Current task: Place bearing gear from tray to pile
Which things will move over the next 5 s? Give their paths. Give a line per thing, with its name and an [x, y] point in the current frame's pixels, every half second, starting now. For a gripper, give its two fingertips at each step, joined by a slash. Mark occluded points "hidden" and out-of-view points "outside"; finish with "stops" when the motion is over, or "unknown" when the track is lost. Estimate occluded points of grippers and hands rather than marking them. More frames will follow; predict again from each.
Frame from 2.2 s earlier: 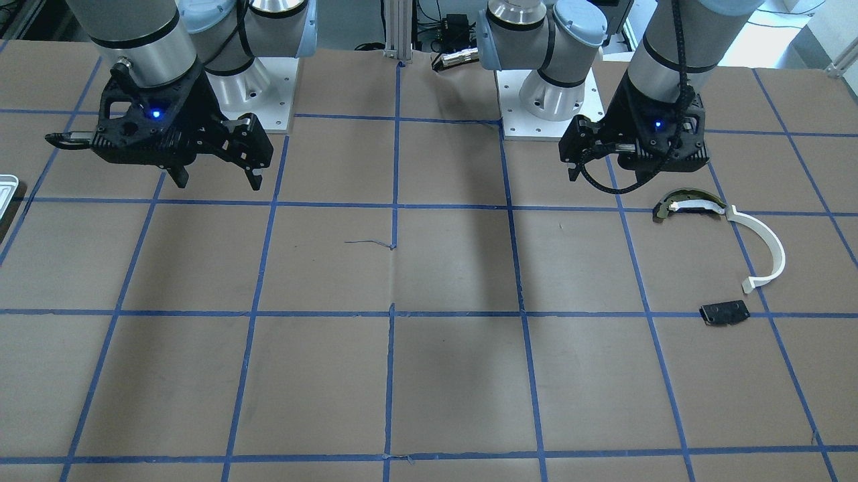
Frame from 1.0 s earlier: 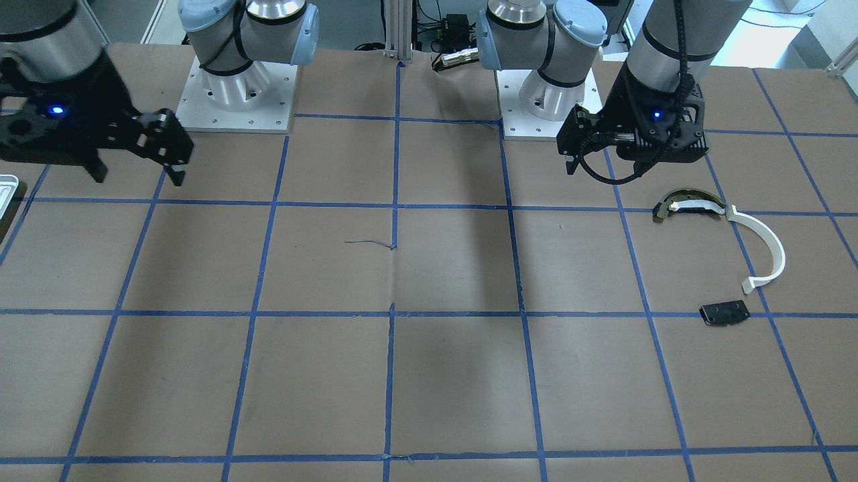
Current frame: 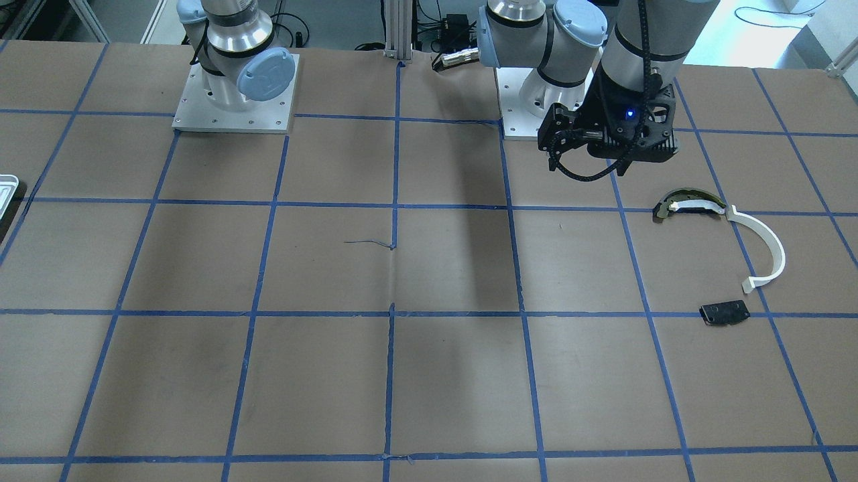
robot's right gripper: outside outside outside outside outside outside outside [4, 134]/outside [139, 145]/[123, 143] [297, 219]/[282, 217] [381, 263]/[367, 262]

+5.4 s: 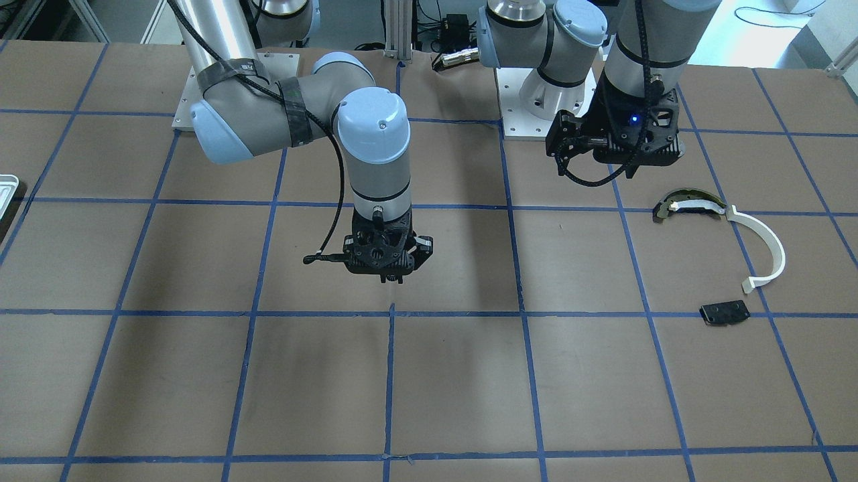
robot's left gripper: [623, 175]/[562, 173] [624, 176]/[563, 174] [599, 189]/[541, 184] [546, 232]/[491, 225] [498, 276]/[447, 267] [469, 290]/[421, 278] [455, 312]/[410, 299] [449, 313]/[405, 300] [442, 311]/[409, 301] [438, 310]/[414, 302] [434, 307]/[422, 304]
robot's right gripper: [400, 280]/[385, 280] [410, 281]/[357, 282] [312, 244]/[247, 251] [149, 185]/[75, 195] outside outside outside outside outside outside outside

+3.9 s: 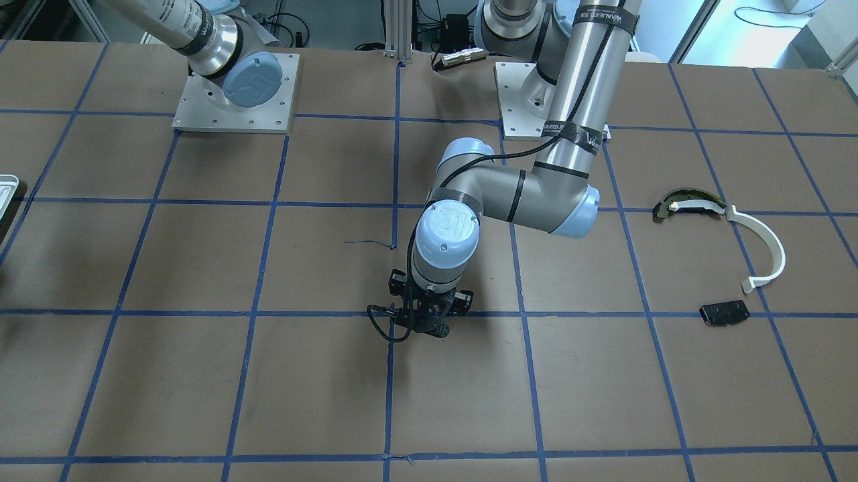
robot's left gripper: [444, 311]/[408, 301] [438, 310]/[413, 302] [433, 308]/[422, 304] [441, 309]/[430, 306] [523, 324]/[510, 322] [656, 306]/[643, 304] [736, 267]/[725, 265] [742, 258]/[731, 255] [733, 260]/[724, 258] [729, 261]/[718, 259] [743, 261]/[707, 254]
robot's right gripper: outside outside outside outside outside outside outside outside [87, 176]/[70, 182] [267, 228]/[252, 231] [363, 280]/[350, 284]

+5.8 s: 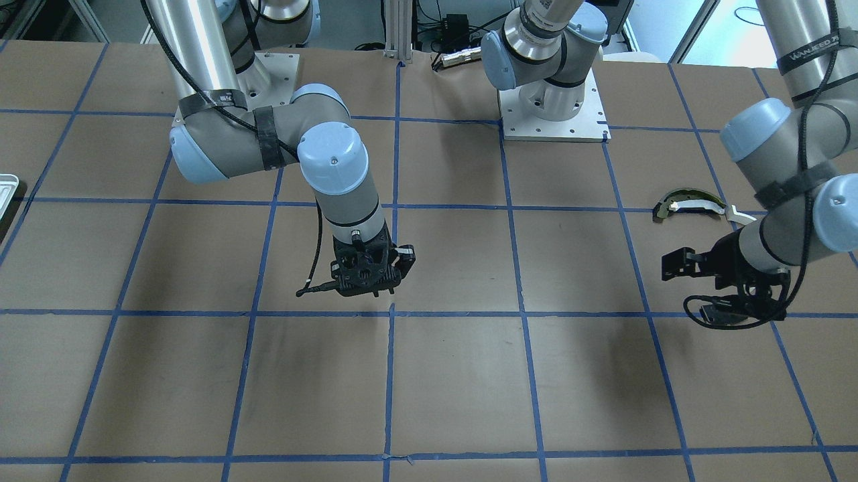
robot's left gripper: [714, 283]/[665, 275] [658, 294]/[607, 284] [642, 297]/[592, 287] [607, 308]/[556, 296] [525, 315]/[473, 305] [442, 314]/[393, 304] [418, 309]/[372, 298] [414, 309]/[370, 298] [409, 310]/[373, 301] [398, 309]/[383, 305] [396, 313]/[384, 310]
robot's right gripper: [389, 290]/[377, 292] [393, 289]/[380, 292] [398, 293]/[353, 300] [352, 268]/[292, 273] [260, 216]/[194, 214] [242, 196]/[175, 192] [240, 194]/[171, 190] [240, 193]/[170, 191] [246, 195]/[176, 195] stops

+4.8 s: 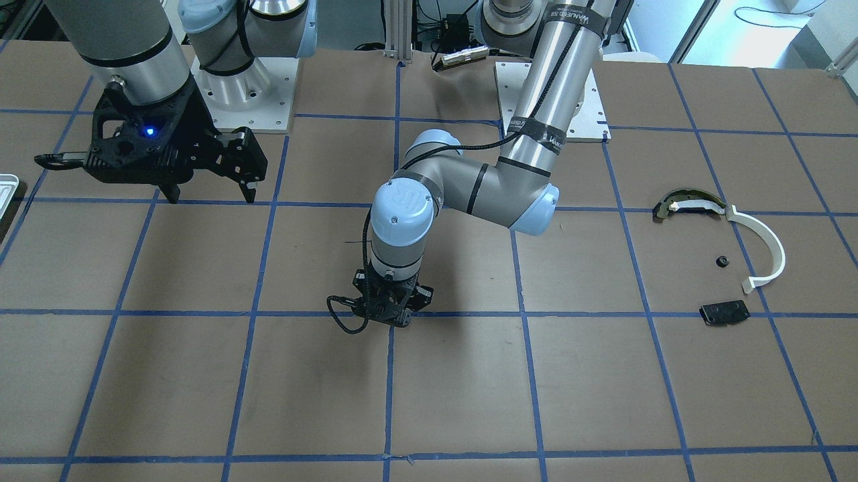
robot's left gripper: [397, 311]/[383, 307] [407, 318]/[394, 315] [505, 338]/[491, 336] [631, 335]/[618, 332] [713, 301]/[700, 299] [745, 272]/[734, 270] [732, 269]/[721, 266] [726, 268]/[715, 266] [722, 263]/[712, 260] [726, 258]/[707, 254] [744, 261]/[705, 251]

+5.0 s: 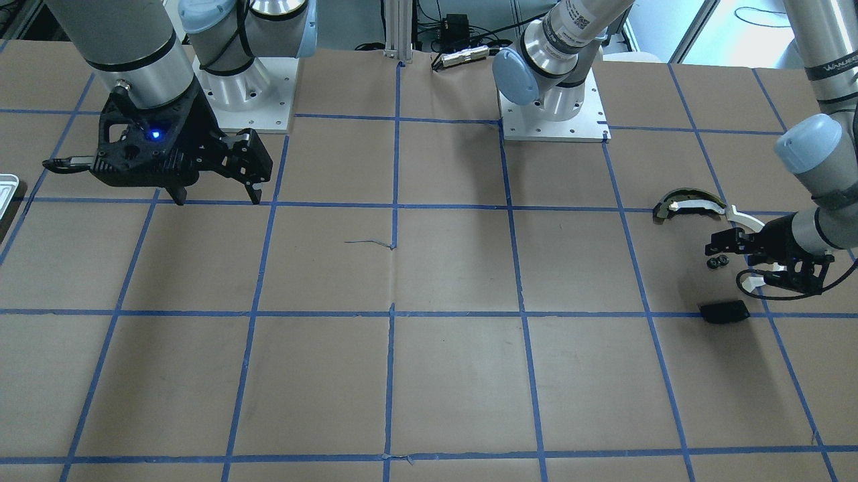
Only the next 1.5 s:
robot's left gripper: [745, 261]/[706, 252] [751, 273]/[702, 268] [720, 239]/[660, 232] [657, 211]/[595, 204]

